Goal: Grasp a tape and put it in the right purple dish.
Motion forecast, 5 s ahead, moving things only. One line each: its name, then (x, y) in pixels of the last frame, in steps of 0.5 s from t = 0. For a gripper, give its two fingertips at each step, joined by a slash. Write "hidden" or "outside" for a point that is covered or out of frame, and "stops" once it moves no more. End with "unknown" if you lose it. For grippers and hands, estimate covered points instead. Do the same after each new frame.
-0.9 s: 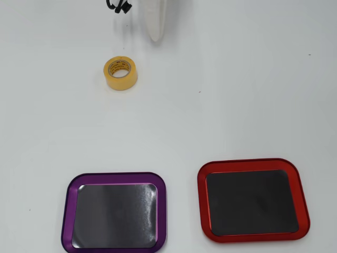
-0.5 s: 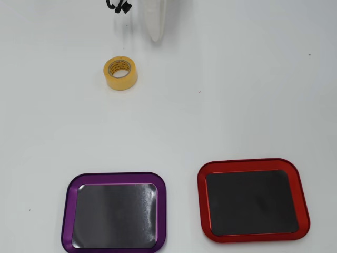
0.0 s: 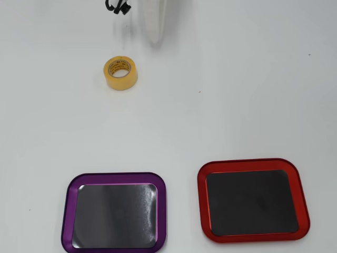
yellow tape roll: (121, 73) (121, 73) (121, 73) (121, 73) (123, 71) (125, 70) (138, 29) (156, 55) (142, 115) (126, 170) (126, 184)
gripper: (154, 39)/(154, 40) (149, 33)/(149, 35) (119, 38)/(115, 50) (119, 41)/(115, 53) (128, 48)/(126, 61) (129, 61)/(128, 62) (128, 29)/(128, 29) (155, 61)/(155, 61) (159, 132)/(159, 132) (127, 167)/(127, 167) (127, 154)/(127, 159)

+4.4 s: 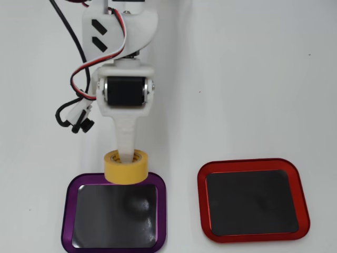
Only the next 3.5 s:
yellow tape roll: (126, 167) (126, 181) (127, 196) (127, 210) stops
gripper: (128, 165)/(128, 165) (126, 156)/(126, 160) (129, 118)/(127, 126) outside (160, 7)/(155, 8) (165, 46)/(161, 48) (164, 38)/(164, 39) (164, 36)/(164, 36)

